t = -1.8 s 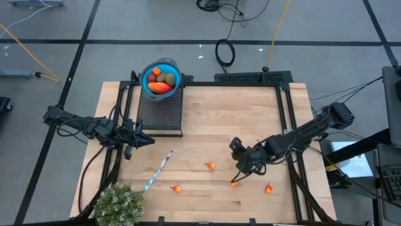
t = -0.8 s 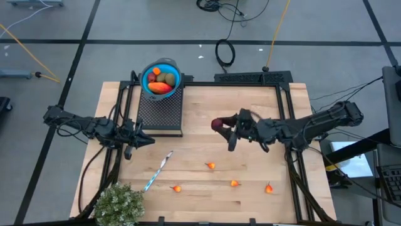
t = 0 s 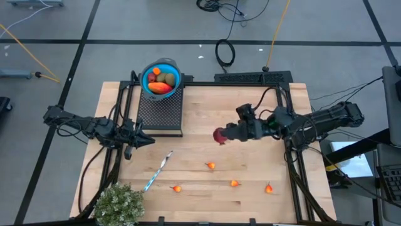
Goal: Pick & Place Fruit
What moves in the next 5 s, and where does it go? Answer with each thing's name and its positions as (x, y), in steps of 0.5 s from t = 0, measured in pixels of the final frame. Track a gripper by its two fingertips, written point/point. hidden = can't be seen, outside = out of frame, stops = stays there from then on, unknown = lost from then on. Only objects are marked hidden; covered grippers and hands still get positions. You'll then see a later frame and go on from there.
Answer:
dark red pomegranate: (221, 136) (227, 139) (224, 148) (215, 144) (207, 141) (198, 138) (197, 138) (197, 140) (197, 140) (197, 141) (196, 137)
robot's left gripper: (155, 142)/(155, 142) (155, 142)/(155, 142) (155, 142)/(155, 142) (155, 140)/(155, 141) (160, 139)/(159, 140) (172, 135)/(171, 140) (185, 131)/(183, 138) (203, 134)/(200, 142) (205, 138)/(202, 145) stops
robot's right gripper: (221, 131)/(215, 132) (229, 136)/(221, 135) (226, 150)/(218, 142) (215, 148)/(212, 137) (203, 140)/(203, 130) (196, 143)/(196, 133) (195, 143)/(195, 133) (195, 146)/(195, 135) (195, 146)/(195, 135) (195, 147)/(195, 136) (199, 155)/(199, 141)

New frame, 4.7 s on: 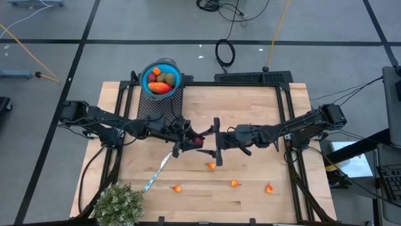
dark red pomegranate: (197, 142) (196, 134) (194, 126) (191, 116) (185, 101) (181, 91) (179, 84) (172, 81) (161, 80) (164, 81) (166, 80)
robot's left gripper: (205, 139)/(203, 145) (203, 139)/(203, 144) (203, 130)/(203, 135) (197, 112)/(197, 120) (190, 96)/(193, 105) (185, 82)/(188, 91) (185, 79)/(188, 89) (170, 71)/(176, 76) (156, 74)/(163, 76) stops
robot's right gripper: (196, 151)/(196, 137) (204, 156)/(203, 142) (222, 153)/(222, 142) (233, 147)/(233, 145) (243, 146)/(243, 146) (254, 142)/(254, 142) (257, 139)/(257, 139) stops

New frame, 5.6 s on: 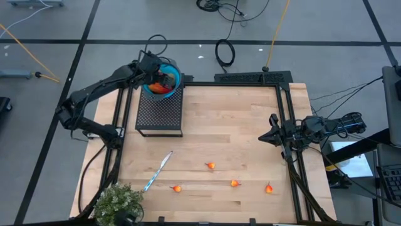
robot's left gripper: (157, 73)/(167, 78) (155, 72)/(163, 75) (164, 92)/(167, 95) (169, 112)/(169, 113) (175, 127)/(175, 127) (164, 131)/(164, 131) (157, 133)/(156, 133) (156, 136)/(156, 136) stops
robot's right gripper: (258, 139)/(258, 139) (258, 139)/(258, 139) (258, 139)/(258, 139) (256, 140)/(256, 140) (254, 143)/(254, 143) (252, 145)/(252, 145) (246, 157)/(246, 157) (255, 184)/(255, 184) (271, 192)/(271, 192) (273, 190)/(272, 190) (274, 193)/(268, 189)

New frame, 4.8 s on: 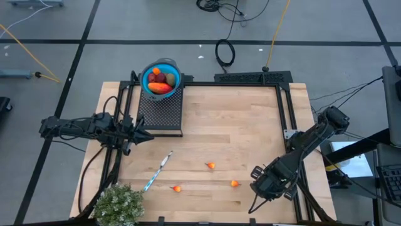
small orange pear: hidden hidden hidden hidden hidden hidden hidden (241, 172) (217, 148) (213, 124) (212, 121)
robot's right gripper: (274, 191)/(270, 188) (274, 196)/(265, 190) (273, 196)/(264, 191) (274, 193)/(266, 188) (272, 193)/(264, 188) (270, 193)/(265, 189) (267, 194)/(262, 190) (240, 175)/(239, 170) (214, 147)/(215, 141) (213, 122)/(213, 121) (212, 119)/(212, 118)

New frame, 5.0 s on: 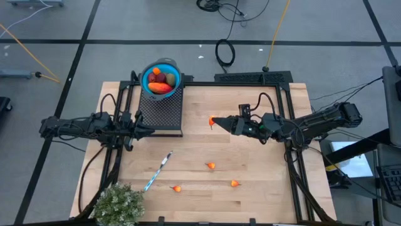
small orange pear: (212, 121) (211, 124) (205, 131) (205, 133) (206, 143) (206, 145) (207, 144) (206, 141) stops
robot's left gripper: (155, 130)/(155, 131) (158, 131)/(158, 132) (169, 132)/(169, 133) (190, 135)/(189, 136) (204, 139)/(201, 146) (206, 142)/(202, 149) (206, 138)/(203, 145) (206, 138)/(204, 145) (206, 137)/(204, 144) (207, 135)/(205, 141) (206, 137)/(205, 140)
robot's right gripper: (212, 119)/(212, 118) (210, 122)/(210, 121) (203, 131)/(204, 127) (203, 136)/(204, 130) (205, 146)/(205, 140) (206, 149)/(206, 142) (206, 148)/(206, 141) (205, 144)/(205, 138) stops

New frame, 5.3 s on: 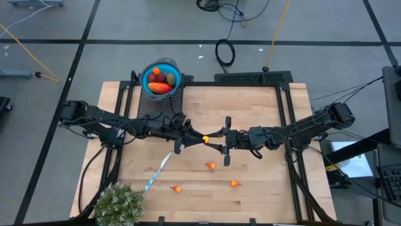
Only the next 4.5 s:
small orange pear: (206, 139) (206, 140) (206, 141) (204, 140) (195, 116) (182, 93) (167, 79) (159, 79) (152, 77) (152, 77)
robot's left gripper: (206, 138)/(205, 140) (206, 138)/(205, 141) (206, 140)/(205, 143) (204, 139)/(203, 141) (195, 114)/(195, 116) (182, 90)/(184, 93) (164, 77)/(167, 79) (160, 77)/(163, 80) (148, 76)/(152, 78) (150, 77)/(153, 79)
robot's right gripper: (204, 143)/(205, 137) (204, 145)/(205, 137) (205, 147)/(206, 136) (215, 136)/(217, 126) (228, 130)/(229, 128) (235, 132)/(235, 132) (240, 131)/(240, 131) (245, 130)/(245, 130) stops

